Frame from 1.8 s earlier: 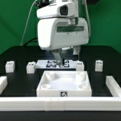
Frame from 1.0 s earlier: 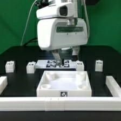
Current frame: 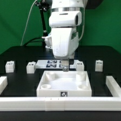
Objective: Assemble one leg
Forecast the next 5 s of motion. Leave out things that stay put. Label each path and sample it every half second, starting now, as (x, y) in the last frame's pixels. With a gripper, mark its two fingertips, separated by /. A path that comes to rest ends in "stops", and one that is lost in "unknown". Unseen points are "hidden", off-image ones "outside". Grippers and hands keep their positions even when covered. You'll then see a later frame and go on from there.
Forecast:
white square tabletop: (64, 84) (64, 84) (64, 84) (64, 84) (64, 84) (64, 84) (64, 84) (64, 84) (64, 83) (64, 83) (69, 84)
robot gripper: (66, 71)/(71, 64) (65, 71)/(68, 64) (65, 70)/(66, 64) (66, 71)/(67, 64) (68, 72)/(68, 65) (67, 73)/(67, 67) (62, 79)/(63, 72) (61, 80)/(62, 74) (62, 78)/(62, 76) (62, 77)/(62, 76) (65, 78)/(66, 77)

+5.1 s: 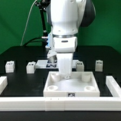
white square tabletop: (71, 85) (87, 88) stops
robot gripper: (67, 79)/(67, 77) (78, 81)/(78, 80) (79, 84)/(78, 78) (81, 77)/(80, 71) (82, 71)/(82, 65) (83, 66)/(84, 60) (80, 66)/(89, 60) (79, 64)/(97, 60) (85, 62)/(108, 61) (86, 61)/(109, 61) (86, 61)/(108, 62)

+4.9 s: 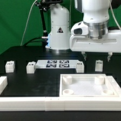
white table leg with tags: (99, 66) (99, 66) (99, 66) (99, 66) (99, 66) (99, 66) (100, 66) (100, 63) (99, 57) (99, 54) (100, 51)
robot gripper: (86, 61)/(108, 62) (86, 62)/(107, 62) (88, 63)/(108, 62) (88, 63)/(108, 63) (89, 65)/(109, 65) (90, 66)/(110, 66) (93, 67)/(107, 67) (96, 64)/(104, 64) (95, 59)/(103, 58) (94, 55)/(104, 55) (95, 51)/(105, 50)

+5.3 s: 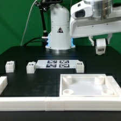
white table leg with tags: (101, 47) (102, 52) (104, 52) (106, 57) (110, 64) (109, 69) (109, 75) (109, 80) stops
robot gripper: (95, 46)/(106, 44) (95, 49)/(108, 47) (97, 48)/(110, 46) (99, 54)/(113, 51) (103, 61)/(117, 58) (102, 65)/(116, 62) (102, 72)/(117, 68) (103, 76)/(117, 73) (100, 77)/(120, 73) (98, 76)/(120, 72) (96, 75)/(120, 70)

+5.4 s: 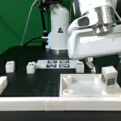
white table leg with tags: (109, 80) (109, 80) (109, 80) (109, 80) (109, 80) (109, 80) (106, 80) stops
robot gripper: (95, 74)/(120, 69) (95, 75)/(120, 70) (95, 77)/(120, 71) (95, 78)/(120, 72) (98, 78)/(119, 73) (102, 78)/(117, 75) (98, 76)/(113, 77) (100, 74)/(112, 78) (100, 73)/(113, 78) (98, 73)/(118, 79) (95, 75)/(120, 77)

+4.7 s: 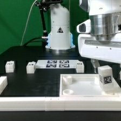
robot gripper: (97, 73)/(119, 80) (94, 76)/(120, 76) (96, 76)/(119, 76) (98, 76)/(117, 77) (100, 77)/(116, 77) (100, 75)/(114, 79) (101, 74)/(113, 81) (98, 75)/(118, 81) (96, 77)/(120, 79) (97, 78)/(120, 78) (100, 80)/(119, 77)

